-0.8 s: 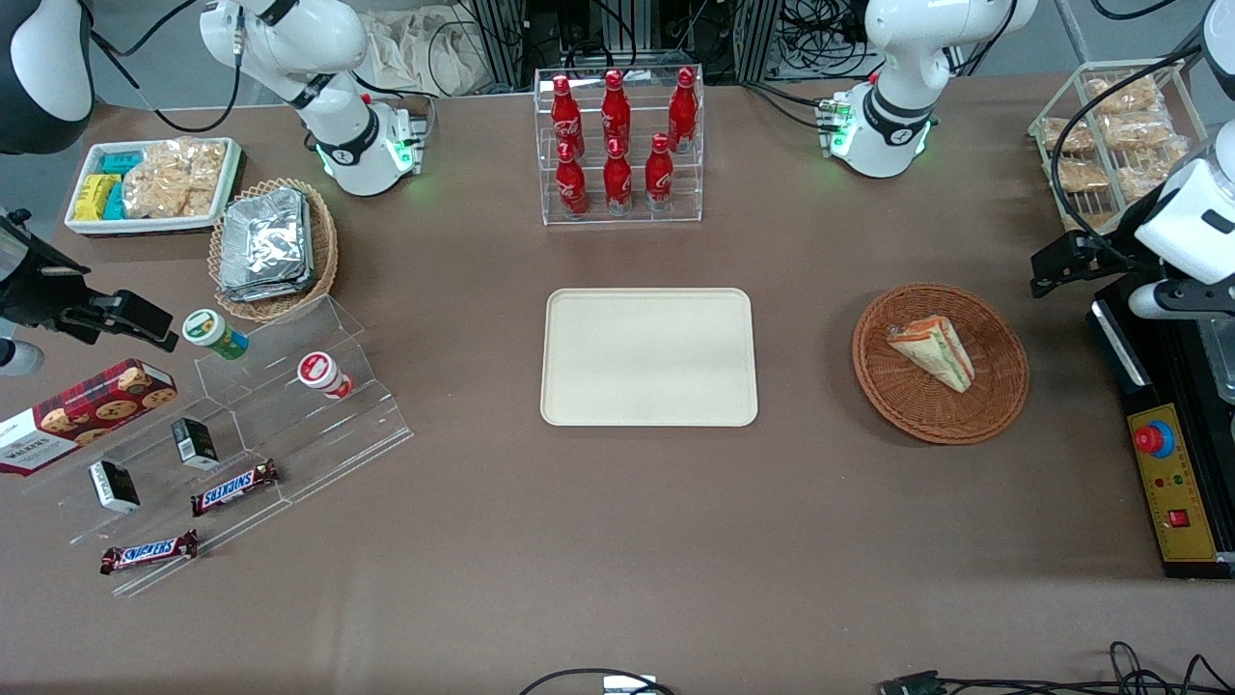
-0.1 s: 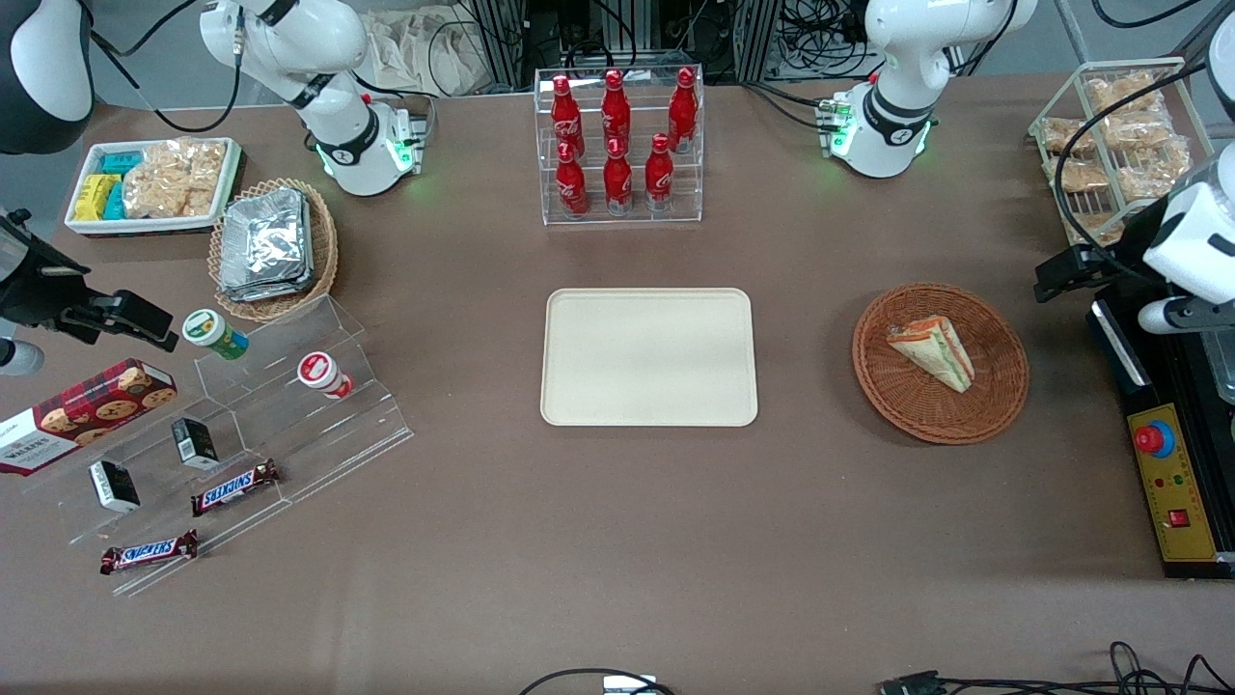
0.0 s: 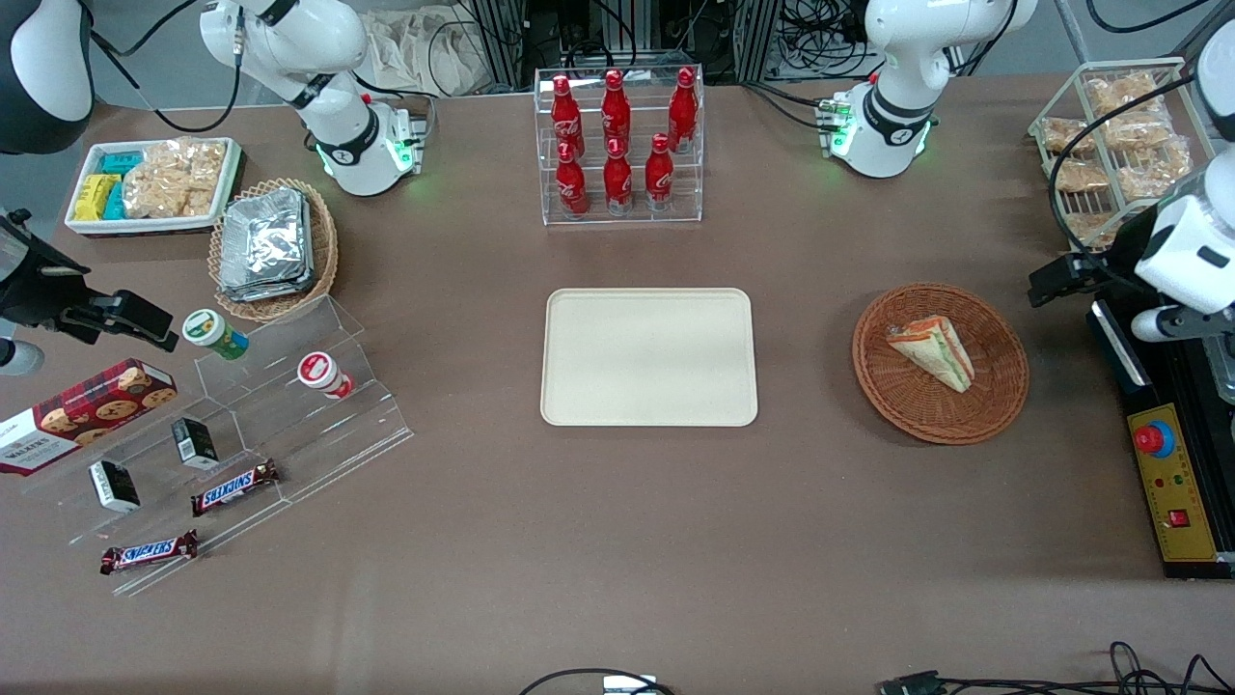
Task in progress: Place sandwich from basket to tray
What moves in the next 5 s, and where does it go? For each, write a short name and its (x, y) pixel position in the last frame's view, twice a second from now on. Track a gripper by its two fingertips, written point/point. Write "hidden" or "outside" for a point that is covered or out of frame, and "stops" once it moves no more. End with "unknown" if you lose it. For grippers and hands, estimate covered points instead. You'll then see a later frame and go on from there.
wrapped triangular sandwich: (934, 349) (934, 349) (934, 349) (934, 349) (934, 349) (934, 349) (936, 351) (952, 350) (917, 355) (838, 356) (771, 352)
gripper: (1036, 300)/(1111, 290) (994, 335)/(1055, 315) (961, 346)/(1010, 319) (941, 351)/(982, 322) (926, 354)/(964, 327) (917, 356)/(953, 329) (932, 351)/(943, 342) (953, 345)/(960, 341) (918, 344)/(928, 343) (831, 334)/(841, 335) (757, 330)/(766, 331)

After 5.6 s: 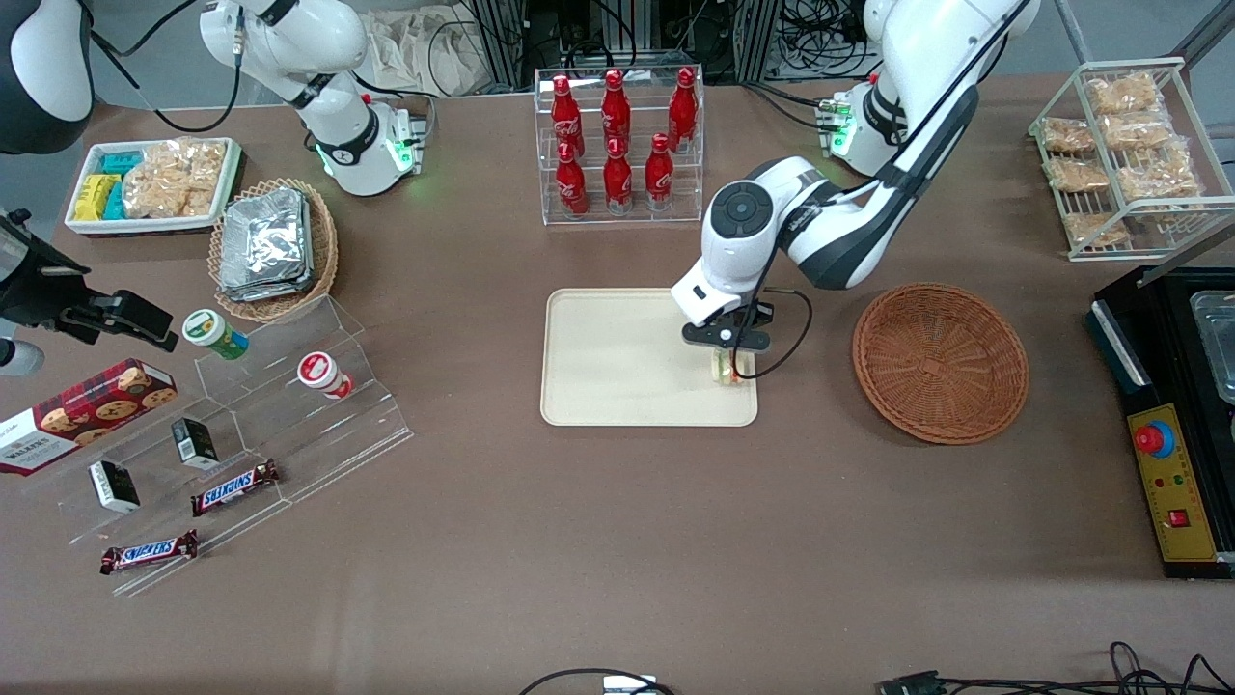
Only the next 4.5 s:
gripper: (723, 331)/(731, 332) (716, 334)/(724, 335) (707, 334)/(729, 338) (695, 356)/(748, 355) (733, 399)/(790, 386) (795, 426)/(853, 401) (816, 421)/(874, 393) (912, 400)/(975, 377) (998, 356)/(1069, 338) (1026, 299)/(1108, 296)

